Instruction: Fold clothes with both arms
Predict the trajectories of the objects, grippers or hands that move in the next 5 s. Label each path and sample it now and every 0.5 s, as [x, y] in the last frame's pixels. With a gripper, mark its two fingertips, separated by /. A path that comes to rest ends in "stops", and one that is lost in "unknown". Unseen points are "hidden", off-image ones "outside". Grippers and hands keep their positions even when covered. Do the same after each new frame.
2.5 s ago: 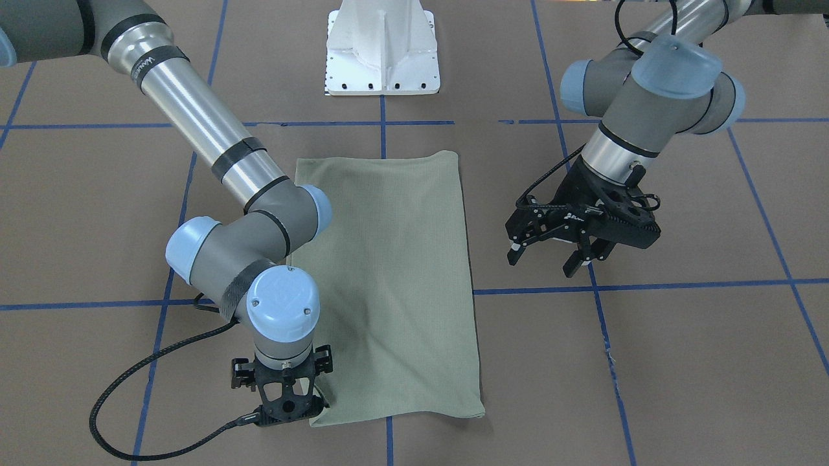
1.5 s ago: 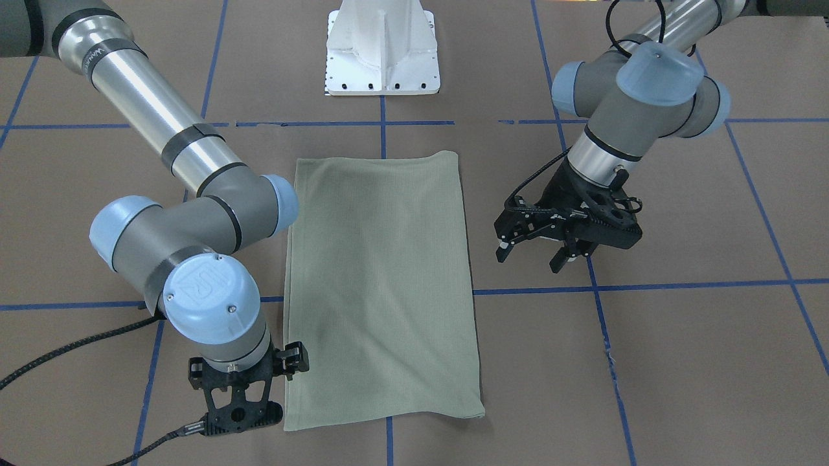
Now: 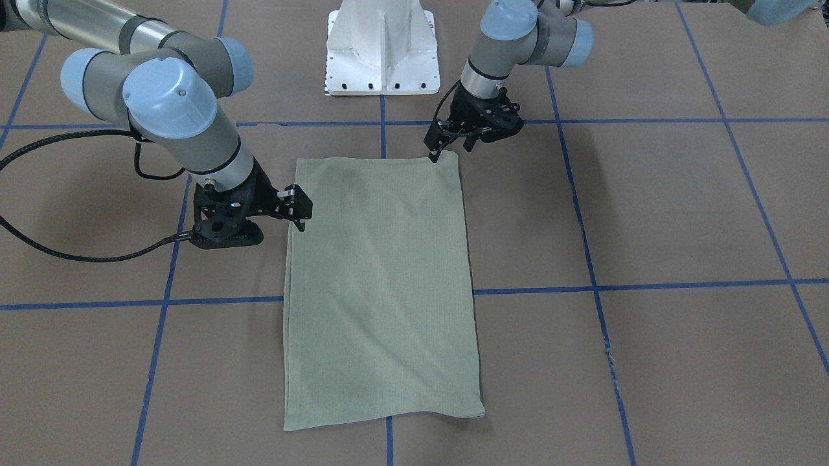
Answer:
robot's left gripper: [465, 150]/[433, 159] [461, 160]/[430, 170] [449, 165]/[433, 170] [444, 162]/[440, 163] [439, 155]/[438, 155] [432, 145]/[430, 146] stops
robot's right gripper: [300, 227]/[249, 231] [299, 228]/[249, 232] [297, 228]/[247, 232] [296, 228]/[247, 231] [306, 215]/[257, 216] [334, 178]/[292, 169] [333, 173]/[297, 156] [337, 163]/[303, 146] [336, 160]/[303, 143] [335, 160]/[305, 146] [332, 161]/[308, 150]

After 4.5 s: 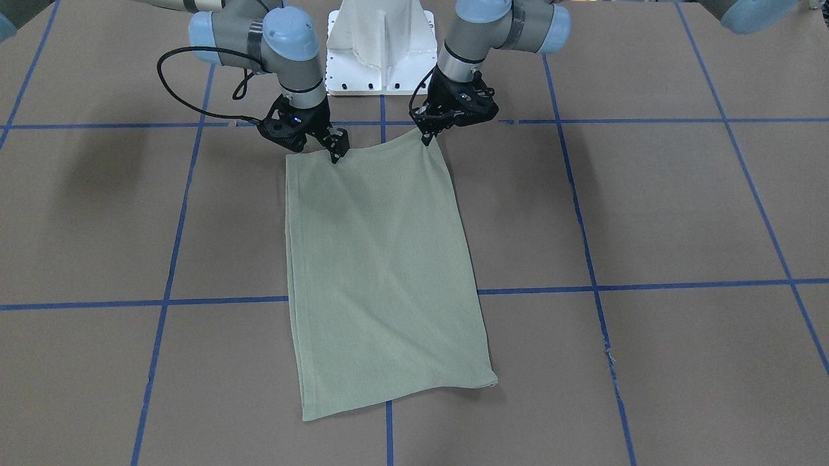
sage green garment: [383, 278] [383, 277] [383, 276] [382, 274] [381, 242] [380, 208] [380, 198] [382, 214] [383, 230] [383, 239] [383, 246]
robot's left gripper: [427, 143]/[425, 143] [427, 143]/[425, 143] [427, 143]/[425, 143] [427, 143]/[425, 143] [425, 136]/[423, 136] [414, 85]/[412, 85] [423, 69]/[421, 69] [425, 111]/[424, 111] [442, 165]/[440, 166] [445, 199]/[443, 200] [494, 260]/[473, 268]
robot's right gripper: [335, 160]/[305, 146] [331, 161]/[309, 150] [327, 162]/[312, 155] [322, 162]/[321, 161] [329, 149]/[327, 148] [337, 90]/[335, 90] [331, 67]/[330, 66] [329, 116]/[327, 115] [331, 184]/[329, 184] [341, 232]/[340, 231] [348, 280]/[328, 269]

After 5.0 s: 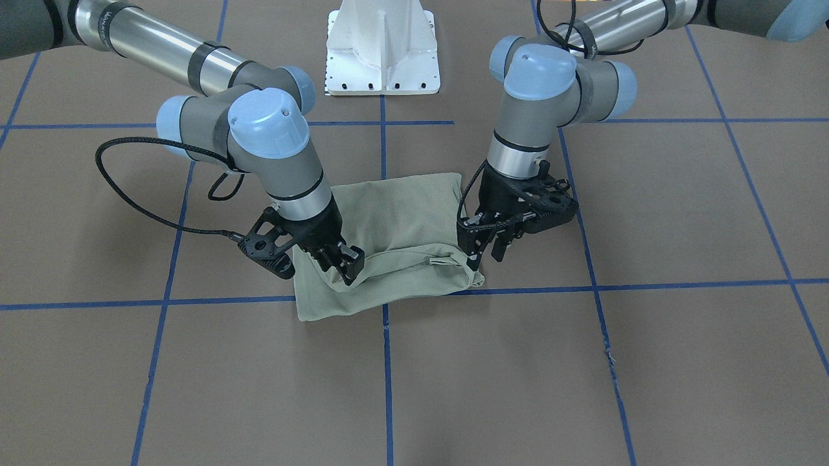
robot's left gripper: [489, 257]/[470, 263] [533, 276]/[490, 288] [640, 299]/[587, 300] [825, 302]/[758, 291] outside outside outside outside outside outside outside
robot's right gripper: [347, 277]/[330, 267] [348, 300]/[310, 277] [245, 330]/[198, 309] outside outside outside outside outside outside outside outside

